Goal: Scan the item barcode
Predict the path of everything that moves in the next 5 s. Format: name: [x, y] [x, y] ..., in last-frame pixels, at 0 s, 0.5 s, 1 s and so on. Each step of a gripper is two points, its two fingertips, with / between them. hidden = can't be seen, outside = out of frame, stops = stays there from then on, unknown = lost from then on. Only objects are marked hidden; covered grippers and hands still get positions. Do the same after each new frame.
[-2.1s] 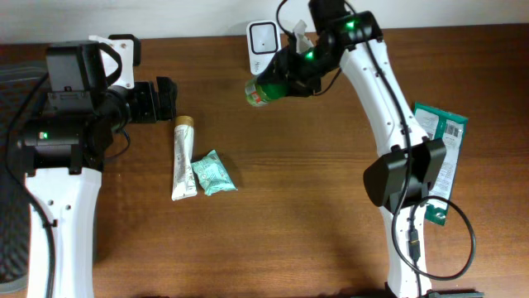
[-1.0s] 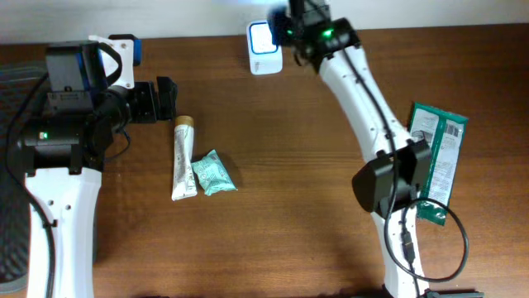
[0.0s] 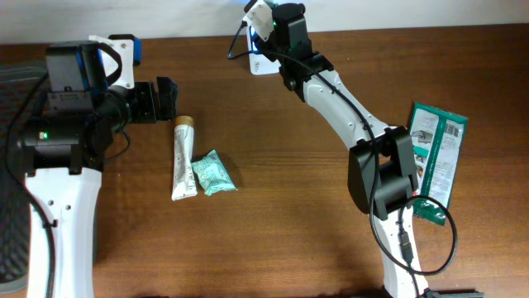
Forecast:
jar with green lid: hidden hidden [275, 114] [323, 109] [370, 111] [398, 113] stops
small mint-green packet: [213, 173] [213, 173] [213, 173] [213, 173] [213, 173] [213, 173] [213, 173] [213, 173] [212, 175] [219, 178] [234, 177]
robot's right gripper: [259, 25]/[273, 10] [243, 45]/[256, 28] [237, 122]/[248, 108] [330, 106]/[348, 94] [384, 114]/[406, 108] [384, 93]/[421, 86] [279, 87]/[301, 82] [218, 163]/[234, 159] [213, 182]/[224, 179] [231, 184]/[231, 184] [264, 161]/[264, 161]

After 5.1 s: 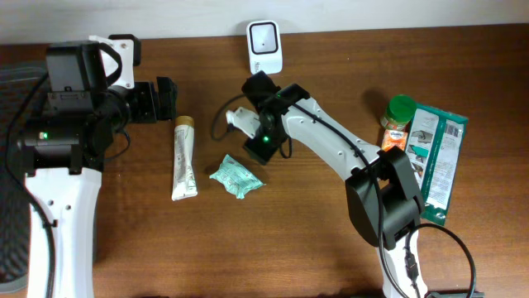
small mint-green packet: [236, 176] [236, 176] [236, 172] [239, 171] [240, 171] [244, 169] [250, 164] [250, 164] [253, 157] [275, 114] [288, 91]
robot's right gripper: [254, 157]/[255, 157] [216, 178]/[216, 178] [245, 189]/[245, 189] [248, 164]/[249, 164] [228, 169]/[228, 169] [231, 177]/[233, 176] [248, 137]/[263, 132] [250, 153]/[264, 148] [256, 162]/[256, 162] [278, 119]/[278, 119] [306, 91]/[306, 90]

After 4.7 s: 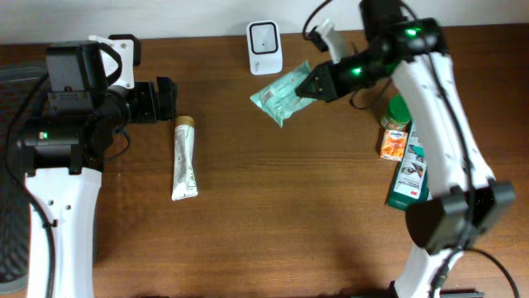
small mint-green packet: [285, 94] [282, 78] [272, 56] hidden hidden [271, 19] [286, 52] [310, 100] [374, 131] [400, 144] [400, 144]
robot's right gripper: [299, 93]/[300, 93] [311, 83]/[311, 83] [282, 34]/[283, 33] [275, 9]/[275, 9] [276, 7]/[276, 6] [273, 11]/[273, 11] [272, 16]/[272, 16] [332, 100]/[332, 100] [406, 132]/[406, 132] [409, 132]/[426, 138] [300, 98]/[321, 100]

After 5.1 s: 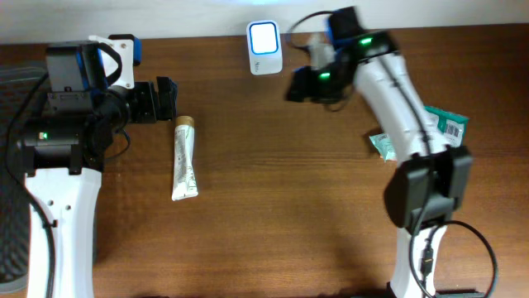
white tube with gold cap: [184, 159] [184, 159] [185, 159] [188, 159] [250, 154] [278, 147] [281, 150] [284, 151] [285, 151] [282, 151] [277, 151]
robot's right gripper: [286, 98]/[307, 100] [187, 139]/[209, 138] [183, 160]/[200, 158] [189, 160]/[189, 160] [251, 153]/[252, 153] [278, 146]/[279, 146] [277, 152]/[283, 150] [288, 157]/[301, 155] [302, 138]/[318, 136] [277, 163]/[290, 161] [275, 160]/[283, 161]

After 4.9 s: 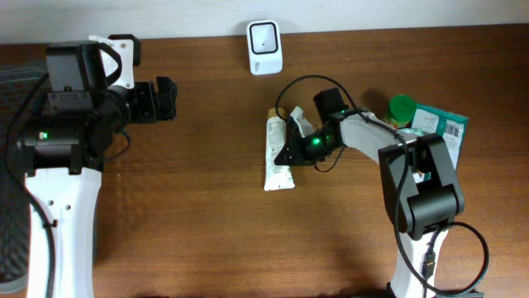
white tube with gold cap: [278, 151] [276, 150] [274, 138] [275, 117] [277, 90] [276, 47] [286, 37] [287, 45] [293, 62] [350, 100] [368, 142]
robot's right gripper: [277, 162]/[282, 162] [271, 156]/[280, 158] [271, 156]/[271, 156] [274, 124]/[274, 124] [284, 114]/[284, 114] [274, 56]/[274, 56] [290, 42]/[291, 42] [296, 45]/[296, 45] [288, 60]/[288, 59] [351, 113]/[351, 113] [366, 149]/[371, 149]

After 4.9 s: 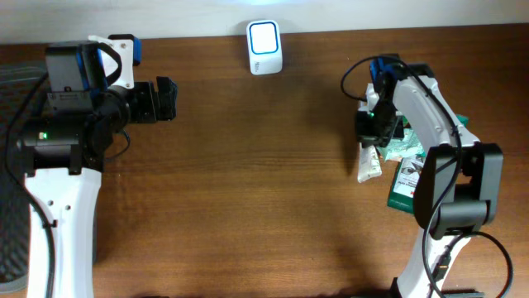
robot's left gripper: [126, 85]/[174, 84] [126, 85]/[174, 84] [126, 85]/[174, 84] [126, 85]/[174, 84] [126, 85]/[174, 84] [126, 85]/[174, 84] [126, 85]/[174, 84] [126, 85]/[174, 84] [126, 85]/[174, 84] [126, 85]/[174, 84] [109, 91]/[162, 90]
robot's right gripper: [367, 146]/[367, 146] [357, 146]/[381, 146] [370, 98]/[404, 97] [387, 115]/[443, 110] [421, 161]/[488, 150] [424, 142]/[492, 131] [383, 155]/[436, 144] [364, 181]/[408, 172] [361, 184]/[404, 175] stops

